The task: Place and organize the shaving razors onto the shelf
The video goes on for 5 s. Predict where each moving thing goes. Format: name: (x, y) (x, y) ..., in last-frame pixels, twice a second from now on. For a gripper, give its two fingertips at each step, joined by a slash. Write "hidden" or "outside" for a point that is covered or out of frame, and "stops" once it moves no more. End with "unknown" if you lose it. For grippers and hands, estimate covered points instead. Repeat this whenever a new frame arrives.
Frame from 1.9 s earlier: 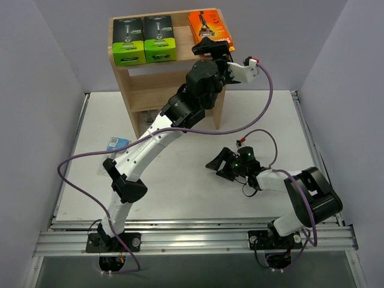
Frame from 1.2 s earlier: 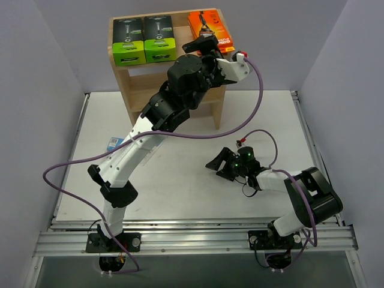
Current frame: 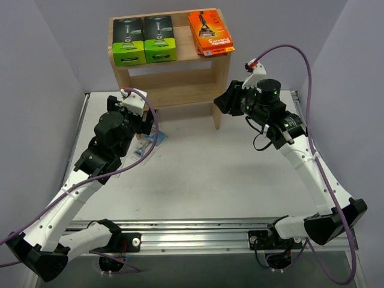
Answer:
left gripper: (112, 98)/(151, 114) (104, 113)/(146, 123) (108, 121)/(150, 133) (109, 123)/(152, 135) (111, 124)/(154, 137) (114, 124)/(156, 139) (116, 125)/(158, 141) (118, 125)/(159, 142) stops
right gripper: (214, 101)/(223, 113) (208, 74)/(220, 94) (199, 76)/(211, 93) (197, 87)/(215, 77) (203, 83)/(224, 64) (204, 77)/(223, 59) (205, 70)/(222, 53) (205, 65)/(221, 50) (204, 61)/(220, 47) (201, 59)/(218, 45) (197, 55)/(217, 42)

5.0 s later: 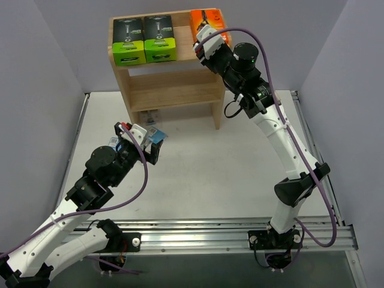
right gripper: (197, 55)/(217, 43) (196, 53)/(218, 41) (196, 54)/(223, 36) (197, 56)/(228, 35) (199, 58)/(233, 33) (201, 57)/(237, 32) (201, 53)/(237, 28) (201, 49)/(236, 25) (205, 46)/(240, 21) (205, 47)/(241, 22) (210, 53)/(248, 26)

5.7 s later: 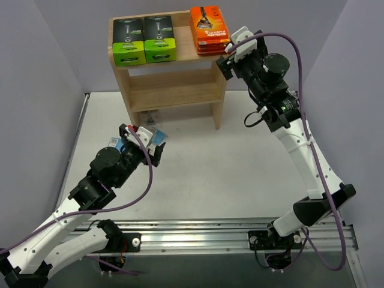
blue razor blister pack: (149, 146) (149, 146) (149, 146) (149, 146) (149, 146) (149, 146) (151, 146) (157, 152) (164, 164) (164, 172) (164, 172)
left gripper: (123, 126)/(164, 144) (122, 126)/(161, 142) (104, 138)/(144, 145) (77, 155)/(120, 151) (66, 162)/(111, 153) (66, 163)/(110, 153) (67, 162)/(111, 153) (66, 163)/(110, 154) (66, 162)/(110, 153) (68, 161)/(112, 153) (69, 160)/(113, 152)
right gripper: (218, 62)/(259, 32) (197, 123)/(218, 125) (167, 149)/(178, 166) (135, 150)/(148, 162) (128, 148)/(152, 137) (129, 144)/(152, 136) (135, 145)/(153, 139) (145, 157)/(153, 153) (152, 166)/(158, 168) (151, 162)/(157, 179) (158, 155)/(166, 175)

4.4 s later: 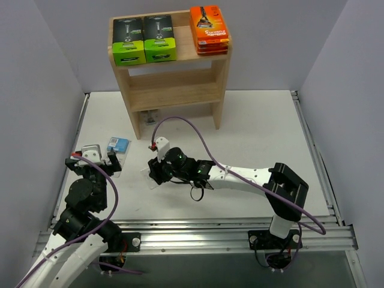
blue razor blister pack: (164, 172) (164, 172) (164, 172) (162, 173) (154, 180) (145, 186) stops
left gripper: (67, 161)/(112, 153) (69, 160)/(113, 152) (69, 161)/(113, 153) (69, 160)/(114, 153) (70, 160)/(115, 153) (71, 159)/(115, 152) (79, 154)/(123, 153) (76, 157)/(120, 154) stops
right gripper: (150, 164)/(155, 180) (157, 155)/(166, 175) (161, 152)/(170, 171) (166, 150)/(173, 168) (165, 151)/(170, 170) (163, 152)/(167, 172) (161, 145)/(161, 161) (160, 143)/(170, 151) (157, 134)/(167, 141) (153, 124)/(163, 132) (152, 119)/(160, 126)

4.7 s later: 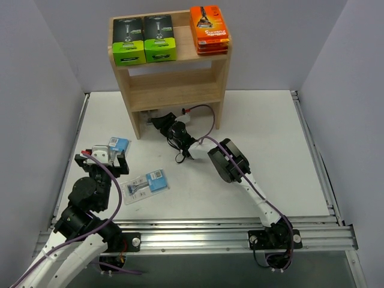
blue razor blister pack: (151, 110) (151, 110) (151, 110) (155, 113) (164, 120) (178, 137) (189, 157) (189, 158) (190, 158) (190, 158) (185, 165)
right gripper: (152, 120)/(161, 127) (152, 118)/(159, 125) (152, 119)/(156, 124) (154, 122)/(157, 126) (160, 130)/(162, 134) (172, 150)/(174, 154) (184, 172)/(187, 176) (193, 148)/(194, 158) (186, 156)/(190, 162) (183, 158)/(193, 161) (181, 160)/(190, 167)

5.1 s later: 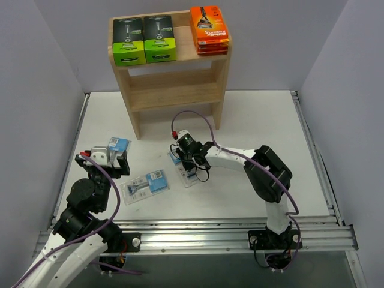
blue razor blister pack: (184, 166) (185, 172) (193, 189) (193, 189) (193, 189) (193, 188) (194, 186) (198, 176) (190, 165) (185, 160) (185, 160)
left gripper: (77, 157)/(123, 155) (77, 157)/(123, 155) (78, 157)/(124, 155) (79, 156)/(125, 155) (81, 155)/(126, 154) (82, 154)/(127, 154) (83, 154)/(128, 154) (86, 153)/(131, 154) (87, 153)/(132, 154) stops
right gripper: (181, 161)/(190, 169) (182, 164)/(196, 176) (184, 171)/(202, 184) (186, 167)/(196, 188) (196, 188)/(203, 207) (196, 193)/(202, 209) (197, 189)/(200, 202) (209, 168)/(205, 184) (200, 153)/(197, 168) (194, 146)/(193, 161) (198, 146)/(196, 162)

